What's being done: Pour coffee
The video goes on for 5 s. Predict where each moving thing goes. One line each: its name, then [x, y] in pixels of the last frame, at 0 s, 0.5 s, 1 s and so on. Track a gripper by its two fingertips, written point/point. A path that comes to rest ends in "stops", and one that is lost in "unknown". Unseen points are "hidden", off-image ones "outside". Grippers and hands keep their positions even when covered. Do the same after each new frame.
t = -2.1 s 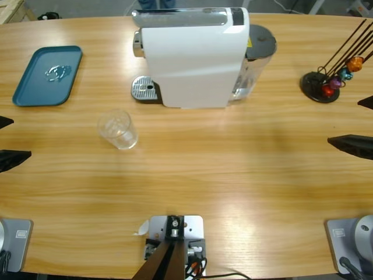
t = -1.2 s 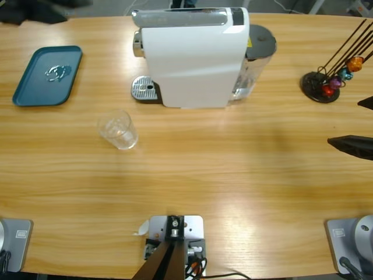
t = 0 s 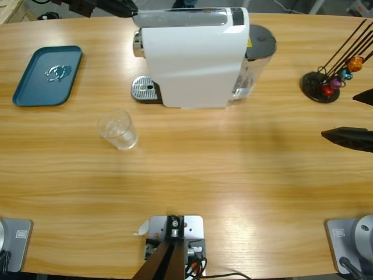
chrome coffee machine lever: [180, 18] [184, 16] [203, 8] [212, 8] [220, 8] stops
robot's left gripper: outside outside outside outside outside/[28, 47] outside/[31, 57] outside/[33, 59] outside/[33, 58] outside/[33, 59] outside/[33, 61] outside/[35, 66]
robot's right gripper: [336, 132]/[367, 96] [336, 132]/[367, 97] [336, 132]/[367, 97] [343, 74]/outside [369, 56]/outside [348, 71]/outside [344, 70]/[371, 72] [345, 71]/[372, 72] [353, 70]/[368, 71] [352, 70]/[367, 71] [355, 69]/[364, 70]

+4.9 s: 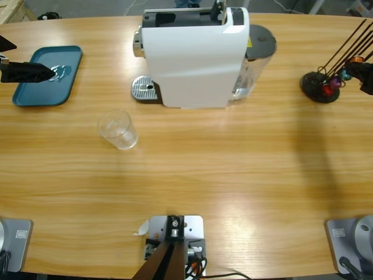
orange coffee capsule: [355, 64] [358, 58] [367, 44] [360, 33] [343, 23] hidden [144, 4] [155, 8] [160, 8] [161, 11] [163, 13]
robot's left gripper: outside/[35, 66] outside/[36, 70] outside/[37, 74] [3, 57]/[40, 84] [8, 59]/[44, 86] outside/[32, 87] [0, 58]/[35, 91] [4, 66]/[38, 98] [6, 67]/[39, 99] [7, 67]/[40, 99] [9, 68]/[42, 100]
robot's right gripper: [355, 69]/[364, 70] [360, 68]/[360, 68] [365, 61]/[365, 61] outside [339, 31]/[339, 31] outside [157, 11]/[157, 11] [165, 12]/[165, 12] [170, 9]/[170, 9] [170, 17]/[170, 16] [166, 33]/outside

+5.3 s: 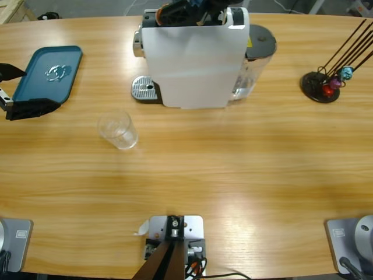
robot's left gripper: [8, 68]/[41, 100] [0, 74]/[33, 106] [3, 76]/[35, 107] [3, 82]/[35, 114] [3, 86]/[35, 117] [4, 87]/[36, 119] [6, 88]/[37, 119] [8, 86]/[40, 117] [9, 85]/[40, 115] [10, 94]/[40, 125] [15, 100]/[41, 133]
robot's right gripper: [167, 20]/outside outside outside outside outside outside [155, 12]/[174, 5] [157, 11]/[175, 3] [162, 8]/[164, 7] [204, 34]/[204, 34] outside

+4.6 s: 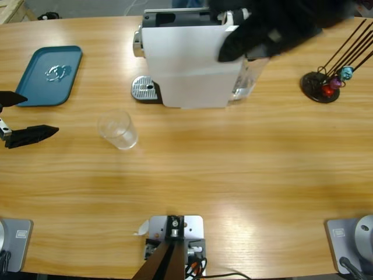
chrome coffee machine lever: [220, 8] [220, 8] [221, 8] [221, 8] [221, 8] [219, 8] [213, 8] [206, 8] [199, 8] [190, 10] [182, 11]
robot's left gripper: [11, 95]/[40, 127] [17, 101]/[42, 134] [19, 103]/[43, 137] [13, 109]/[36, 144] [13, 109]/[36, 146] [13, 110]/[36, 147] stops
robot's right gripper: [230, 52]/[230, 52] outside outside outside outside outside outside outside outside [151, 1]/[151, 1] [150, 7]/[150, 7]

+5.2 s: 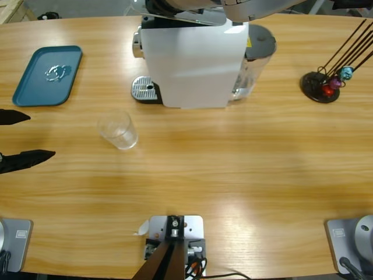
clear glass cup: [118, 129] [118, 129] [118, 129] [118, 129] [118, 129] [118, 129] [118, 129] [116, 129] [108, 116] [116, 88] [124, 82]
robot's left gripper: [12, 114]/[34, 151] [12, 113]/[34, 150] [11, 111]/[34, 149] [11, 109]/[34, 144] [43, 106]/[65, 140] [74, 111]/[93, 141] [92, 110]/[111, 137] [115, 124]/[115, 124] [94, 99]/[94, 99] [106, 72]/[106, 72] [117, 65]/[117, 65]
robot's right gripper: [150, 9]/[150, 9] [154, 17]/[154, 17] [130, 22]/[176, 20] outside outside [258, 18]/[310, 3] outside [293, 4]/outside [287, 13]/outside [281, 29]/[331, 15] [277, 29]/[326, 16]

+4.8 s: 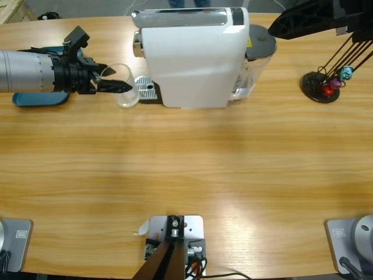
clear glass cup: [120, 85] [129, 77] [138, 76] stops
robot's left gripper: [114, 73]/[114, 73] [123, 65]/[124, 65] [126, 53]/[141, 71] [125, 56]/[143, 77] [99, 55]/[117, 80] [55, 103]/[73, 136] [59, 114]/[75, 149] [69, 119]/[84, 152] stops
robot's right gripper: [276, 29]/[325, 16] [276, 29]/[325, 16] [268, 31]/[316, 18] [266, 33]/[314, 20] [271, 29]/[311, 19] outside outside outside outside [238, 0]/[238, 0] [239, 5]/[239, 5]

